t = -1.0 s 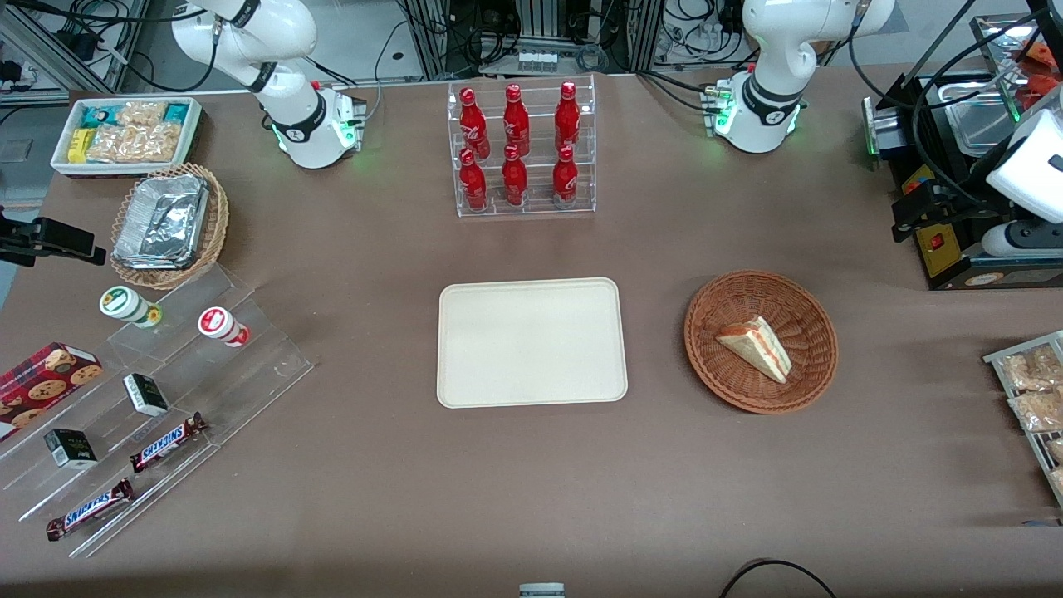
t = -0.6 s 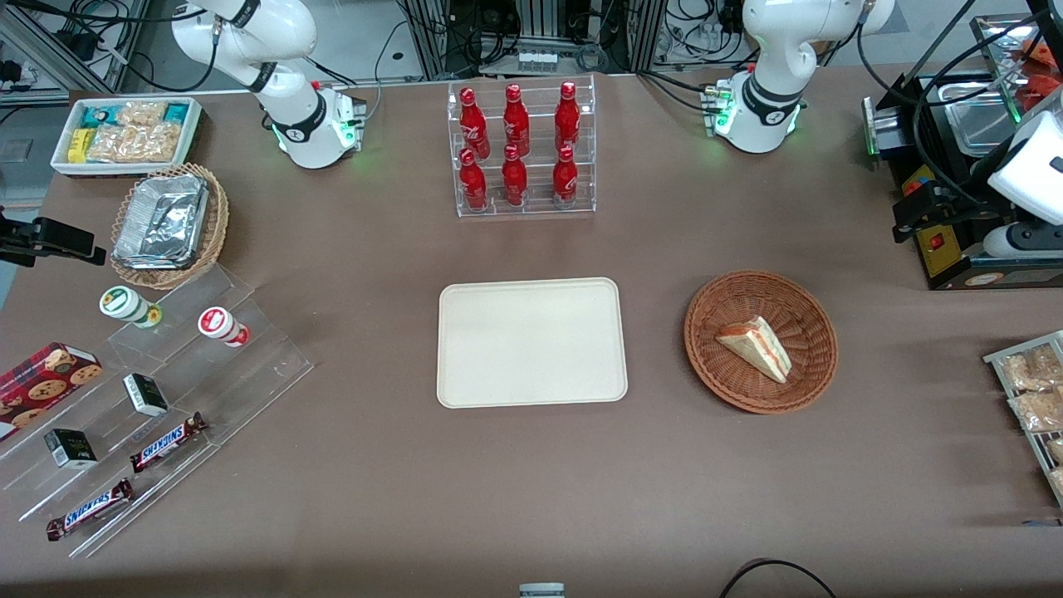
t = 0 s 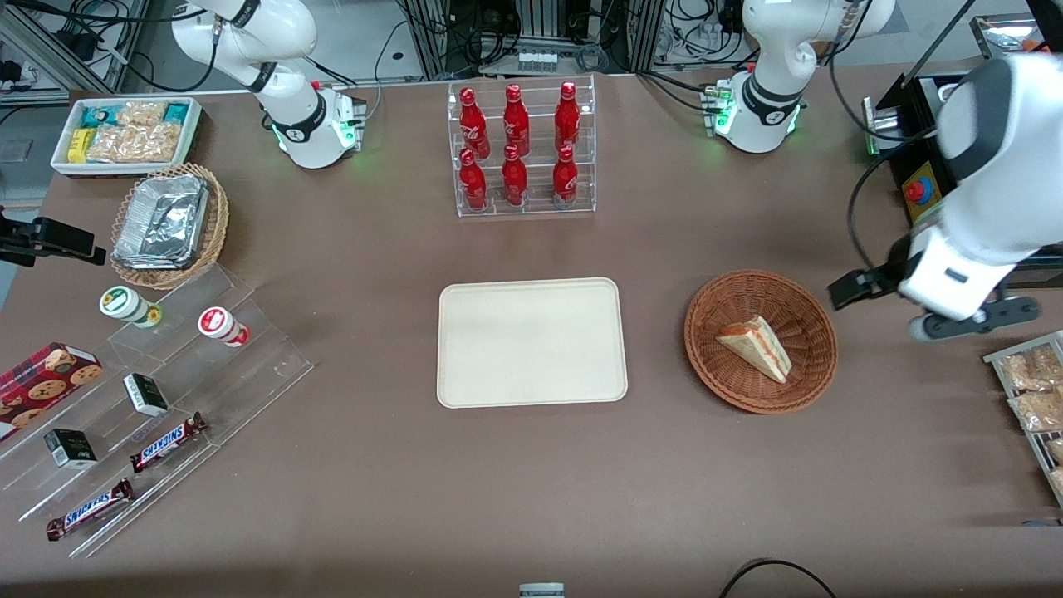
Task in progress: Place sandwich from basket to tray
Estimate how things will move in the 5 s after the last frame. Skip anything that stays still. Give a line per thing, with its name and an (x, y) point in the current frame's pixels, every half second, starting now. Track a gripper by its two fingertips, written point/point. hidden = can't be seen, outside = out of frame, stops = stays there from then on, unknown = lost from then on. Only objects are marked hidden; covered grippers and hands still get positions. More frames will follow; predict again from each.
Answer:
triangular sandwich: (757, 347) (757, 347) (757, 347) (757, 347) (757, 347) (761, 350) (698, 346) (634, 341) (572, 341) (536, 345) (527, 344)
gripper: (837, 303)/(897, 290) (779, 338)/(821, 312) (754, 344)/(788, 316) (744, 350)/(776, 322) (745, 349)/(761, 334) (759, 341)/(768, 334) (708, 325)/(716, 321) (619, 317)/(627, 314) (559, 320)/(566, 318) (528, 327)/(535, 327) (525, 330)/(532, 330)

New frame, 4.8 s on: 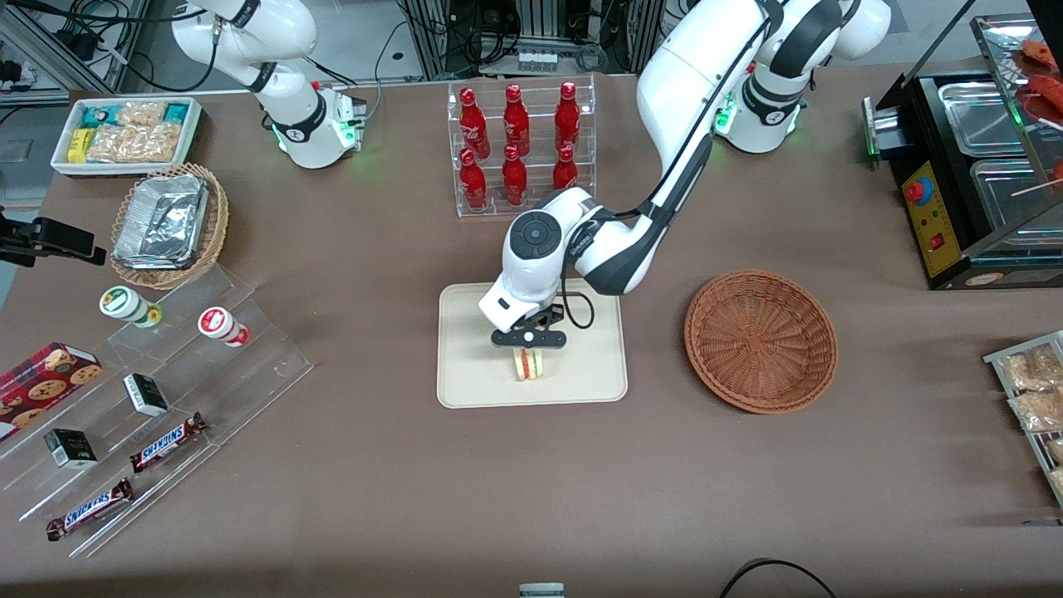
gripper: (523, 328)/(530, 328) (525, 331)/(534, 331) (503, 328)/(544, 330) (525, 328)/(577, 324) (618, 308)/(676, 292) (750, 290)/(815, 276) (835, 271)/(904, 261) (894, 248)/(966, 244) (920, 238)/(993, 236) (927, 224)/(1002, 223) (927, 212)/(1000, 210)

